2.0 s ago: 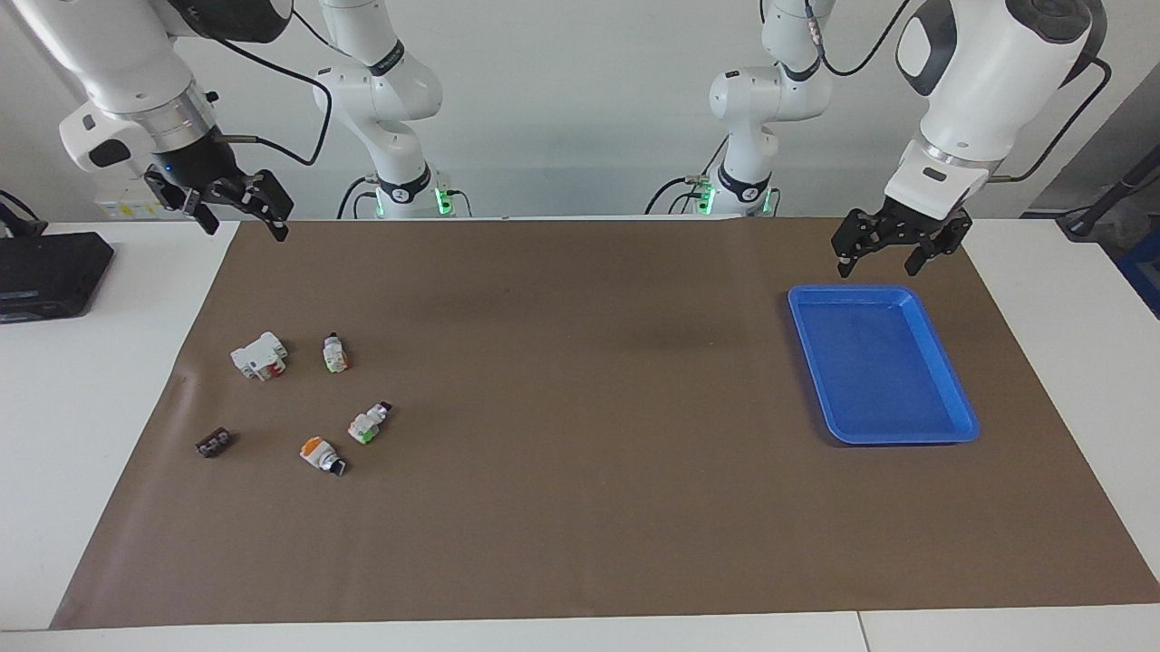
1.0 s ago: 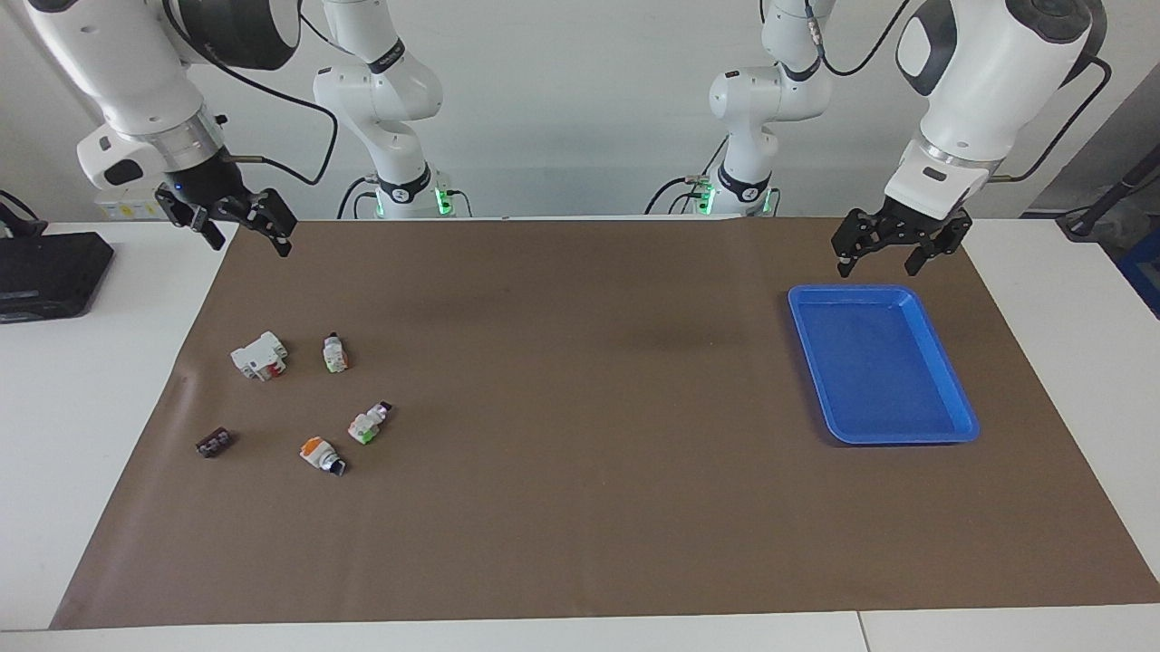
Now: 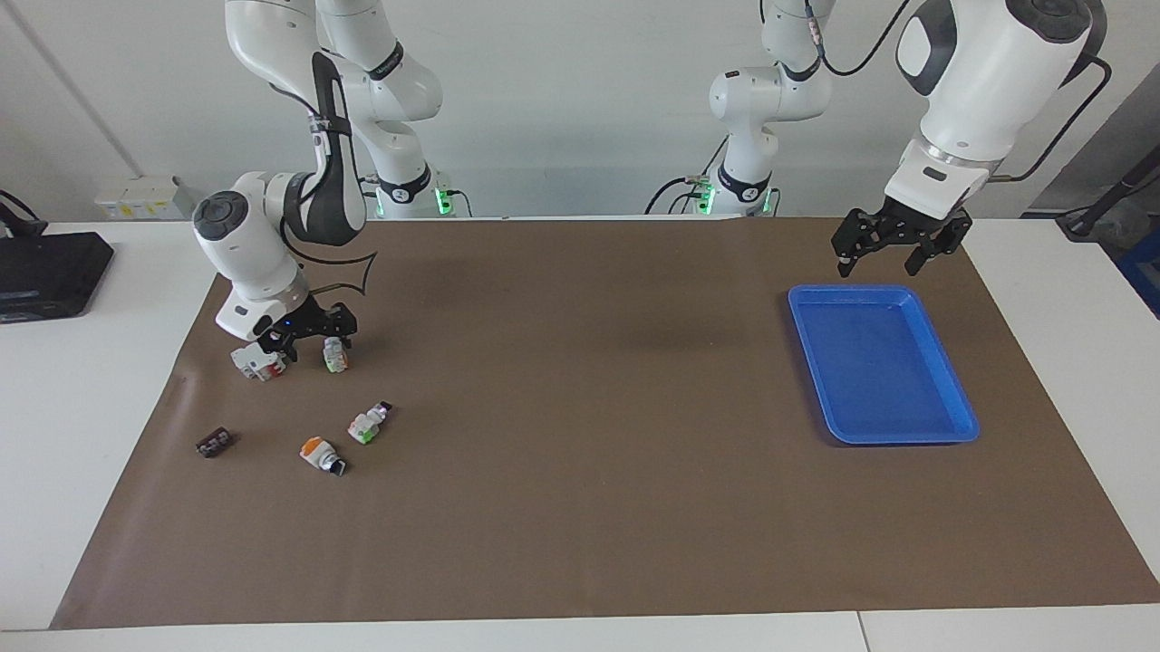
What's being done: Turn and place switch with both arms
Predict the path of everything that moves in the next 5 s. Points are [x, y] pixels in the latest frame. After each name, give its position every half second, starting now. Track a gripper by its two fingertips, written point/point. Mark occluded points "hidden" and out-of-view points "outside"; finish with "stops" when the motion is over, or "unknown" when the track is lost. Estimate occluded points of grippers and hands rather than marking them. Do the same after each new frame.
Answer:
white switch with orange block and black knob: [333, 353] [333, 353] [332, 357] [363, 350] [450, 339] [602, 315] [655, 296] [683, 295] [692, 292] stops
robot's left gripper: [847, 272]/[909, 270] [847, 272]/[909, 270] [847, 272]/[909, 270] [847, 272]/[909, 270] [847, 272]/[909, 270] [845, 268]/[907, 266] [836, 265]/[897, 263] [791, 253]/[835, 260] [769, 241]/[803, 258] [747, 244]/[773, 259] [739, 245]/[762, 262]
robot's right gripper: [298, 358]/[348, 346] [309, 361]/[354, 347] [327, 360]/[344, 355] [356, 344]/[371, 345] [470, 330]/[478, 338] [614, 314]/[616, 326] [675, 280]/[677, 294] [700, 282]/[701, 294] stops

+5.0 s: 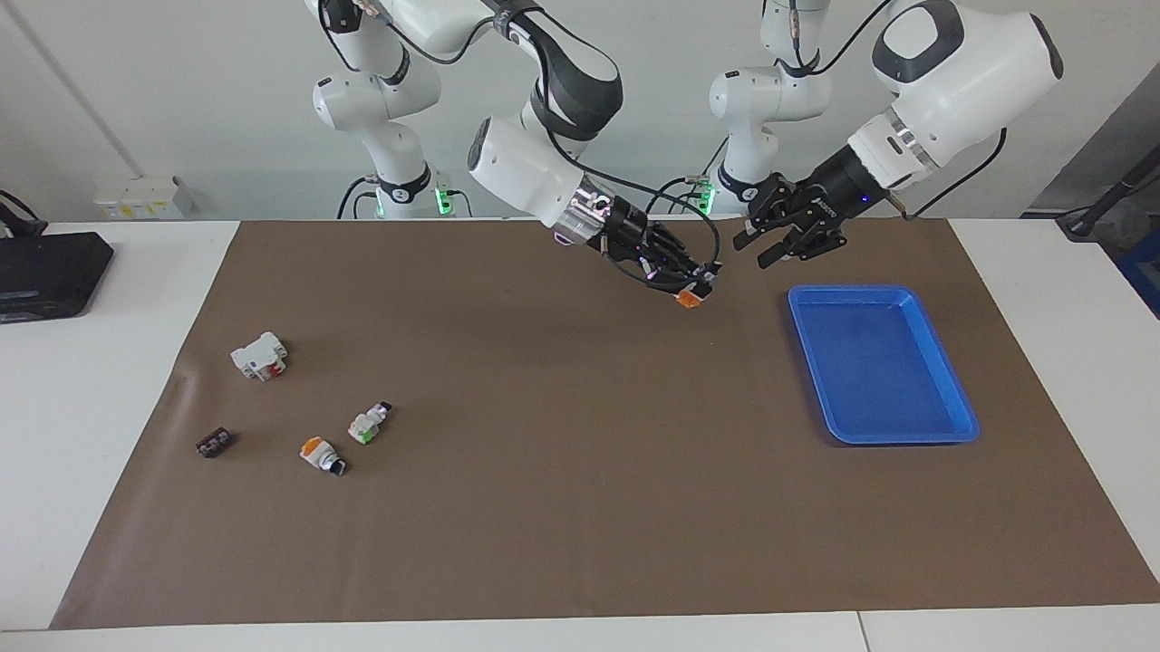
robot's left gripper: [740, 245]/[763, 262] [723, 253]/[743, 270] [721, 253]/[737, 267] [716, 250]/[731, 264] [713, 249]/[727, 263] [711, 256]/[725, 270] [712, 261]/[724, 272] stops

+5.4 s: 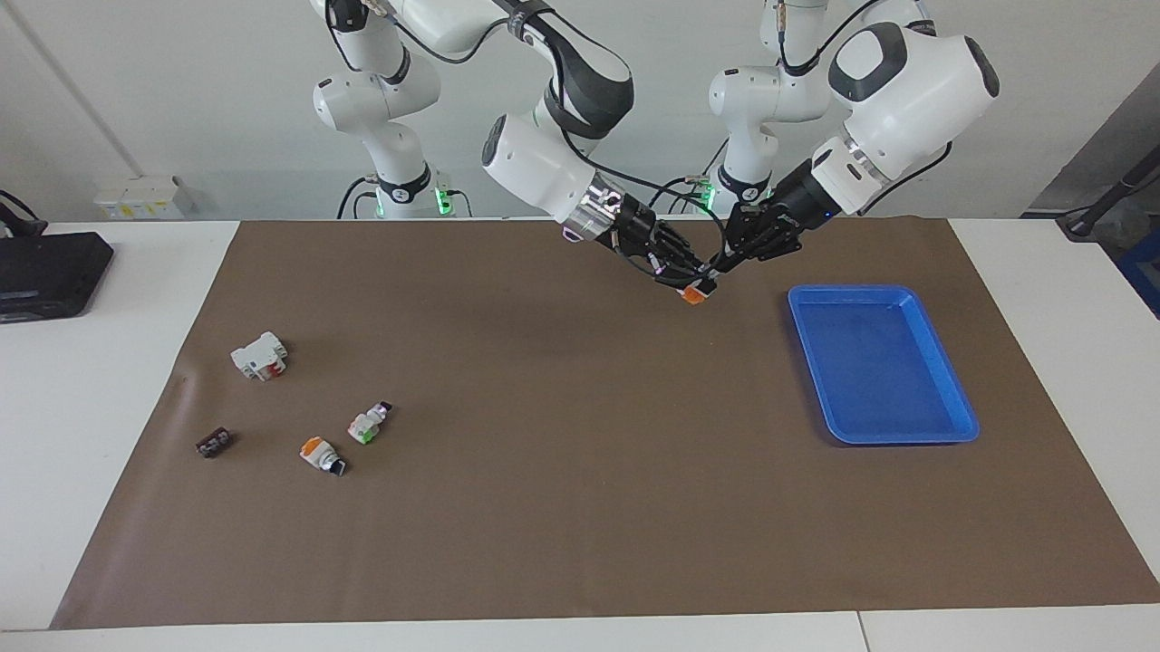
white switch with orange block and black knob: [700, 286] [700, 286] [700, 286] [696, 286] [693, 288] [688, 287] [676, 284] [666, 281] [717, 296] [788, 306] [857, 316]
robot's left gripper: [718, 265]/[723, 267] [719, 265]/[723, 266] [720, 266]/[722, 265] [718, 267]/[720, 265] [716, 269]/[717, 266] [715, 270]/[716, 267] [689, 261]/[690, 258] [686, 261]/[687, 258] [733, 278]/[734, 275] [802, 296]/[804, 294] [872, 302]/[875, 300]
robot's right gripper: [710, 277]/[713, 289] [710, 277]/[713, 289] [710, 277]/[713, 289] [708, 277]/[710, 289] [705, 279]/[707, 291] [704, 280]/[706, 292] [708, 271]/[712, 292] [700, 267]/[708, 296] [698, 270]/[706, 300] [667, 273]/[677, 296] [530, 324]/[556, 330]

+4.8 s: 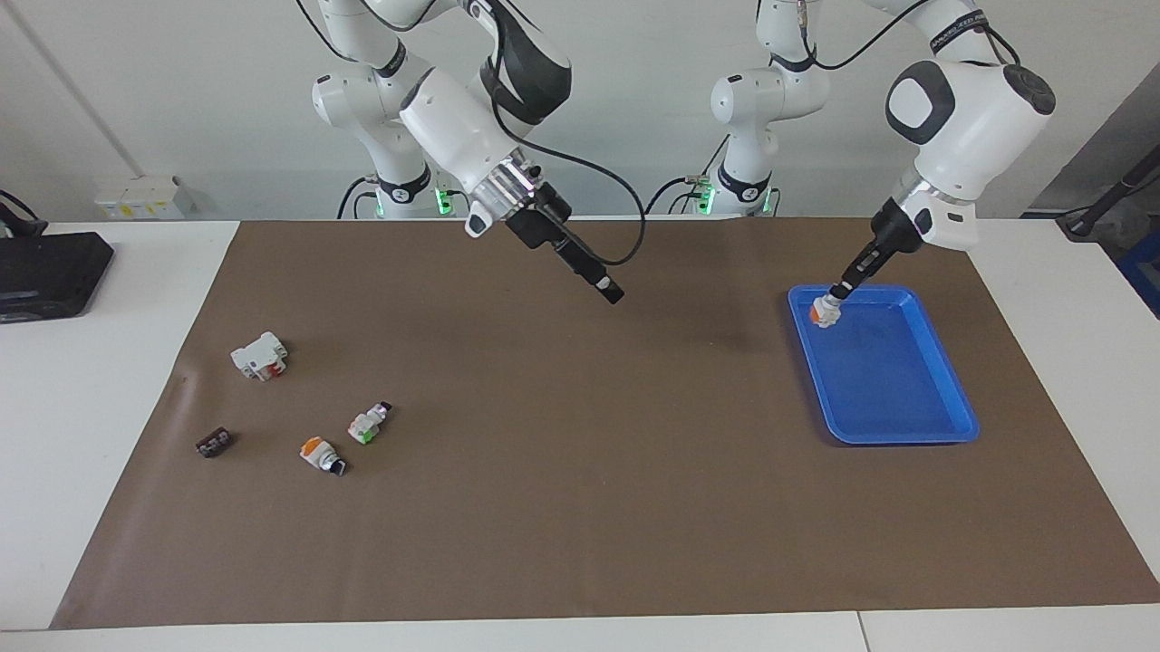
white switch with orange block and black knob: [826, 310] [872, 322] [899, 333] [904, 333] [890, 326] [894, 320] [898, 319] [889, 337] [883, 346] stops
robot's left gripper: [841, 296]/[843, 293] [883, 315]/[887, 313] [920, 320]/[925, 318] [916, 321]/[921, 319] [903, 315]/[908, 314] [908, 310]/[913, 309] [912, 307]/[917, 306] [921, 300]/[931, 298] [895, 308]/[907, 307] [842, 276]/[859, 275] [831, 230]/[893, 229]
robot's right gripper: [607, 287]/[620, 299] [442, 347]/[486, 352] [336, 310]/[393, 318] [219, 233]/[281, 240] [194, 224]/[258, 233] [199, 225]/[263, 234] [201, 224]/[265, 232] [205, 224]/[269, 232] [213, 225]/[278, 232] stops

